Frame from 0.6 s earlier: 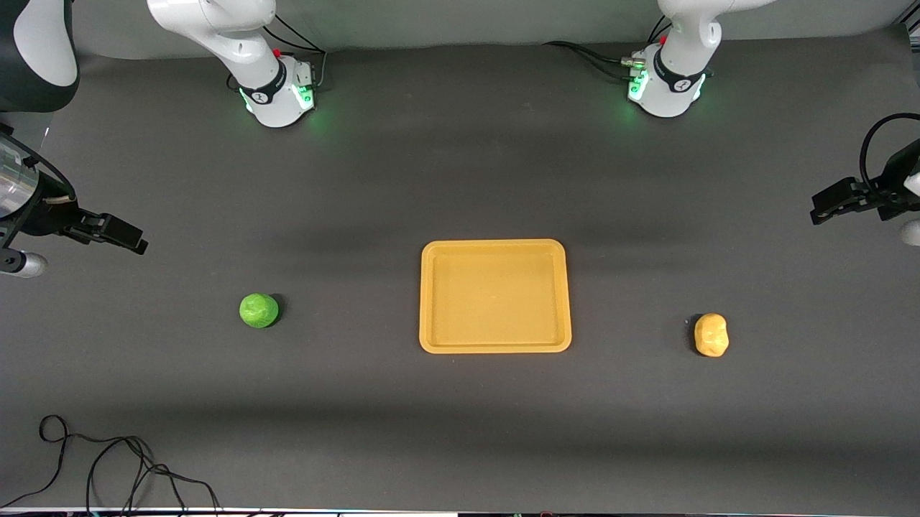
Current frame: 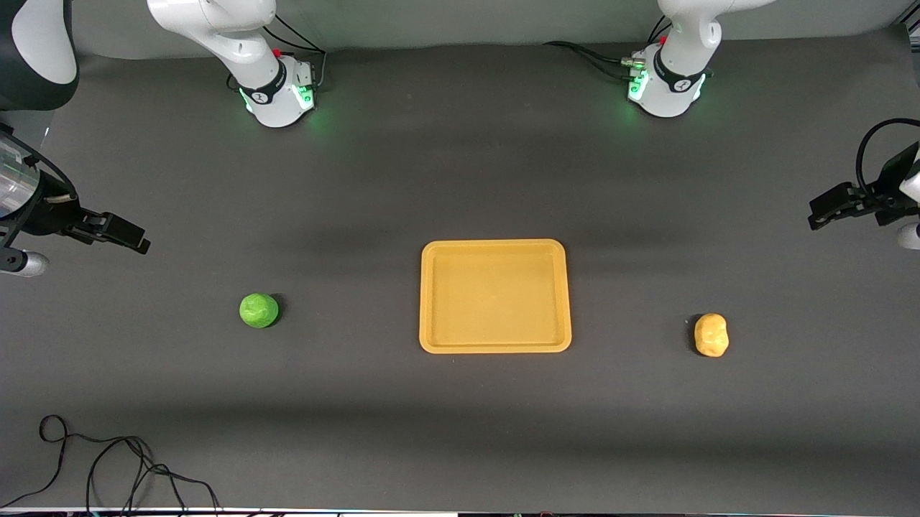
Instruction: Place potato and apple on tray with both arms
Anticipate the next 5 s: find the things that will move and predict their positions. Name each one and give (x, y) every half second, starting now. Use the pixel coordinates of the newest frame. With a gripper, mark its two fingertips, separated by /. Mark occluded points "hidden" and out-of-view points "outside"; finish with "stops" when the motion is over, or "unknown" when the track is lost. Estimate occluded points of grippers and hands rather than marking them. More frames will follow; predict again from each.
green apple: (259, 310) (259, 310) (259, 310) (259, 310) (259, 310) (259, 310) (260, 310) (260, 308) (246, 300) (317, 298) (398, 298)
yellow potato: (710, 335) (710, 335) (710, 335) (713, 331) (717, 325) (721, 320) (668, 294) (579, 280) hidden hidden hidden
robot's left gripper: (814, 226)/(876, 222) (787, 282)/(842, 279) (728, 327)/(772, 326) (703, 332)/(743, 332) (695, 332)/(728, 333) (703, 331)/(728, 331) (664, 291)/(692, 289) (546, 288)/(572, 284) (535, 294)/(559, 291) (528, 293)/(565, 289) (541, 306)/(581, 300)
robot's right gripper: (96, 240)/(146, 249) (100, 244)/(152, 241) (109, 248)/(161, 246) (142, 275)/(189, 273) (193, 303)/(233, 302) (228, 311)/(265, 310) (241, 315)/(275, 315) (241, 311)/(268, 311) (222, 306)/(252, 306) (300, 300)/(330, 305) (395, 294)/(422, 303)

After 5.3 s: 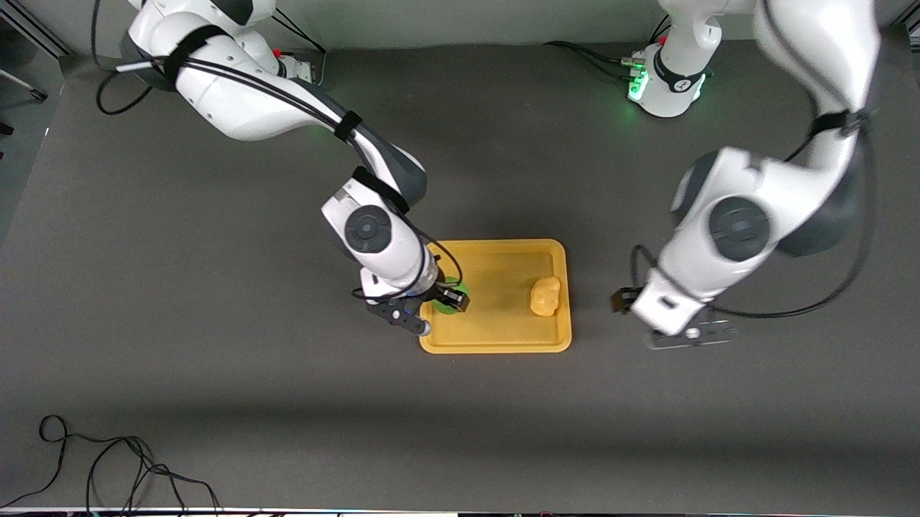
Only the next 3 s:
green apple: (450, 297) (457, 298) (464, 298) stops
robot's left gripper: (626, 310)/(674, 304) (779, 262)/(837, 258) (802, 239)/(862, 235) (802, 244)/(861, 239) (799, 247)/(858, 243) (799, 248)/(858, 243) (801, 233)/(862, 229)
robot's right gripper: (434, 296)/(459, 307) (454, 293)/(478, 304) (452, 298)/(478, 309) (429, 309)/(465, 326) (319, 304)/(362, 319) (171, 302)/(222, 305) (119, 278)/(174, 280)

